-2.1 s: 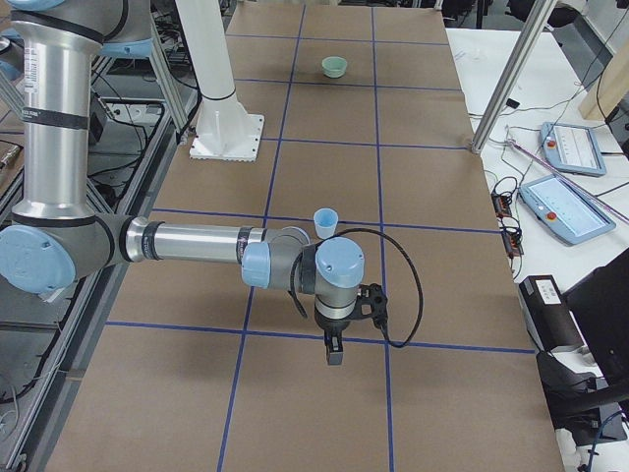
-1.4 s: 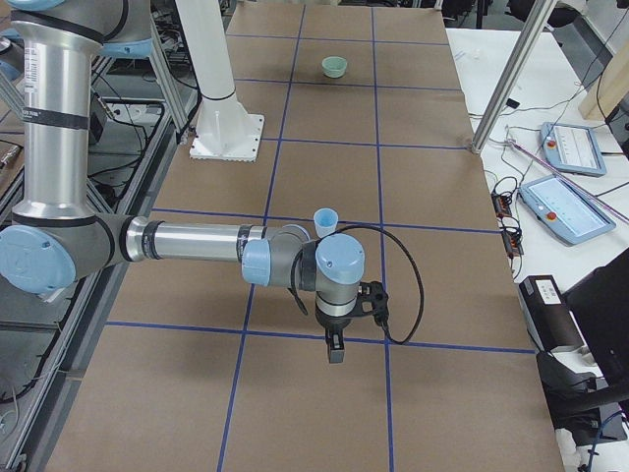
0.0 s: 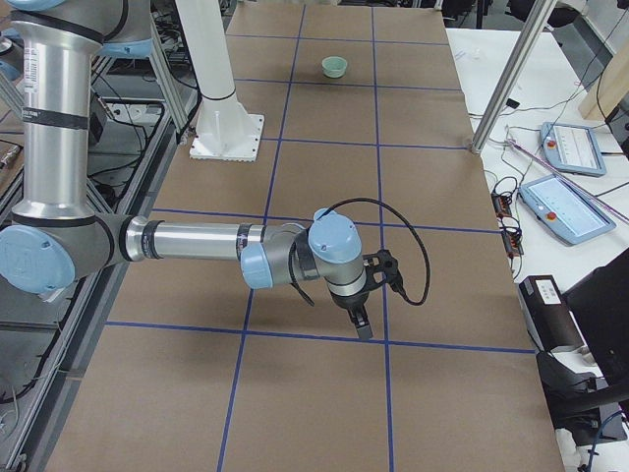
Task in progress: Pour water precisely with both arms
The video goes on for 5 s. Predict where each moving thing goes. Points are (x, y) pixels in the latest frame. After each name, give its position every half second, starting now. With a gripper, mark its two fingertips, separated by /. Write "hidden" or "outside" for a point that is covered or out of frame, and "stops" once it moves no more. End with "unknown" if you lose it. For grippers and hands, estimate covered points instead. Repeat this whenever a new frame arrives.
pale green bowl: (334, 67) (334, 67) (334, 67) (334, 67) (339, 73) (344, 80) (346, 94) (347, 115) (347, 137) stops
robot's left gripper: outside (356, 12)/(352, 17) (348, 38)/(346, 45) (341, 54)/(338, 61) (338, 62)/(338, 62) (343, 66)/(343, 67) (349, 91)/(349, 91) (351, 124)/(350, 124) (351, 129)/(350, 132) (360, 104)/(358, 115) (365, 45)/(359, 57)
robot's right gripper: (352, 299)/(364, 333) (351, 297)/(364, 331) (351, 296)/(364, 330) (351, 296)/(364, 330) (351, 297)/(363, 330) (351, 297)/(363, 331) (350, 297)/(363, 331) (350, 298)/(362, 332) (350, 298)/(362, 332) (353, 290)/(363, 324) (358, 254)/(363, 288)

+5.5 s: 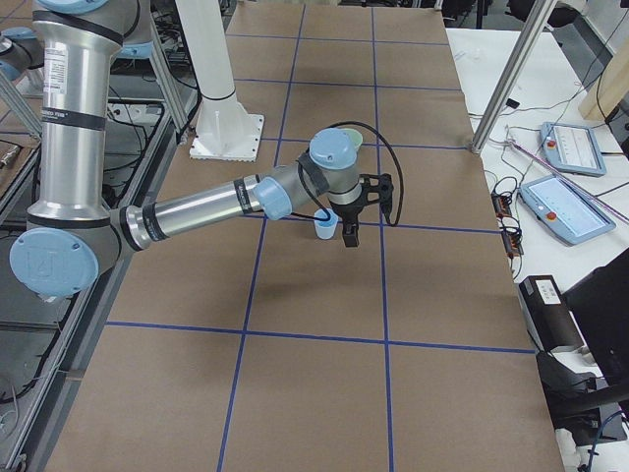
light blue cup: (325, 223) (325, 223) (325, 223) (325, 223) (325, 223) (325, 223) (325, 223) (325, 223) (329, 217) (336, 207) (341, 195)
robot's left gripper: outside/(364, 7) outside outside outside outside stops
robot's right gripper: (356, 213)/(356, 244) (350, 192)/(345, 218) (342, 183)/(332, 206) (330, 182)/(319, 202) (322, 191)/(310, 209) (324, 205)/(312, 223) (327, 213)/(314, 230) (333, 219)/(321, 235) (337, 225)/(327, 238) (344, 217)/(336, 231) (349, 191)/(346, 204)

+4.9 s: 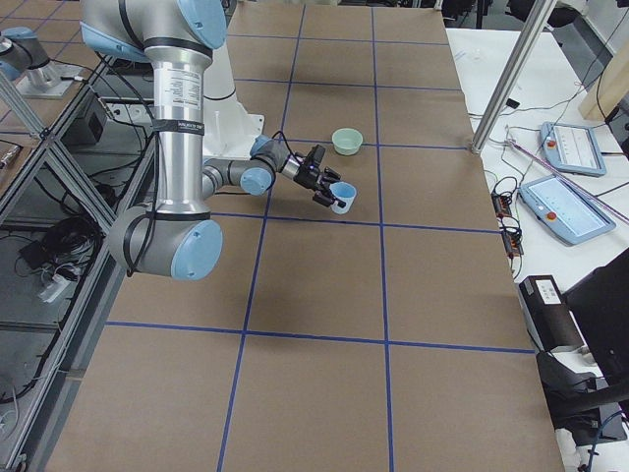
light blue cup: (342, 198) (338, 173) (334, 153) (329, 136) (329, 130) (329, 130) (330, 127) (331, 124) (331, 120) (332, 115) (337, 118)
robot's right gripper: (349, 194)/(345, 208) (341, 165)/(345, 177) (330, 141)/(340, 149) (327, 127)/(339, 133) (329, 128)/(340, 134) (329, 129)/(340, 135) (331, 126)/(340, 131) (332, 124)/(342, 128) (329, 125)/(339, 127) (330, 121)/(340, 122) (333, 121)/(343, 121)

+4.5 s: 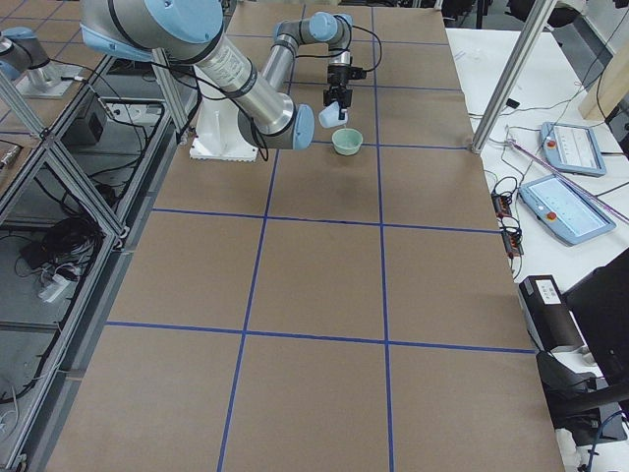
light blue cup: (332, 115) (338, 119) (343, 122) (348, 142) (352, 166) (355, 190) (356, 215) (355, 231) (350, 236) stops
robot's right gripper: (330, 121)/(341, 122) (333, 121)/(343, 121) (341, 124)/(351, 127) (352, 141)/(361, 146) (358, 161)/(366, 170) (356, 186)/(362, 199) (361, 213)/(365, 228) (359, 226)/(362, 240) (356, 222)/(360, 243) (356, 215)/(360, 236) (369, 214)/(375, 236)

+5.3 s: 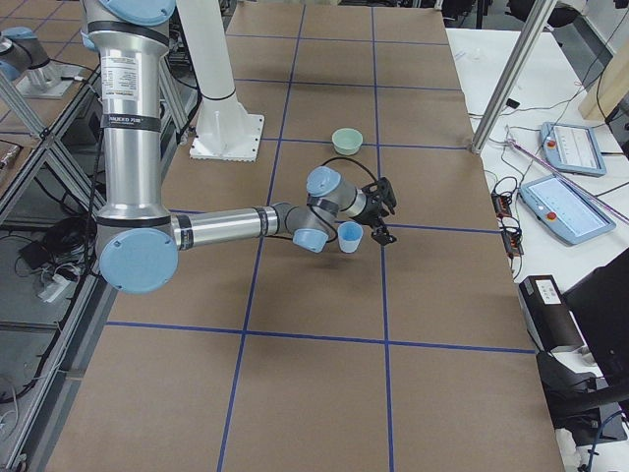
pale green bowl: (347, 142) (347, 142) (347, 142) (347, 142) (347, 142) (347, 142) (346, 142) (345, 142) (346, 133) (347, 116) (348, 88)
robot's left gripper: outside outside outside (367, 21)/(367, 26) (363, 72)/(364, 80) (356, 107)/(358, 117) (347, 120)/(348, 130) (345, 132)/(346, 134) (348, 129)/(348, 129) (351, 106)/(351, 106) (354, 75)/(354, 76)
robot's right gripper: (387, 217)/(394, 240) (404, 228)/(413, 253) (392, 264)/(406, 291) (368, 300)/(379, 332) (358, 312)/(367, 345) (355, 318)/(362, 351) stops

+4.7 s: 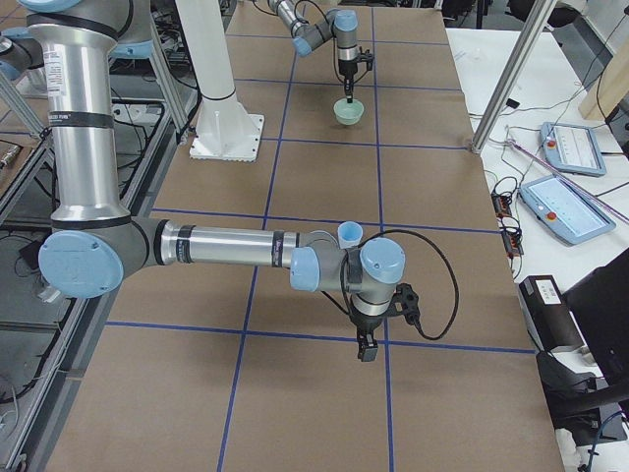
pale green bowl: (348, 111) (349, 77) (349, 57) stops
robot's left gripper: (351, 95)/(351, 95) (354, 66)/(354, 67) (355, 47)/(355, 47) (356, 45)/(356, 45) (360, 39)/(357, 42) (371, 8)/(365, 15) outside outside outside outside outside

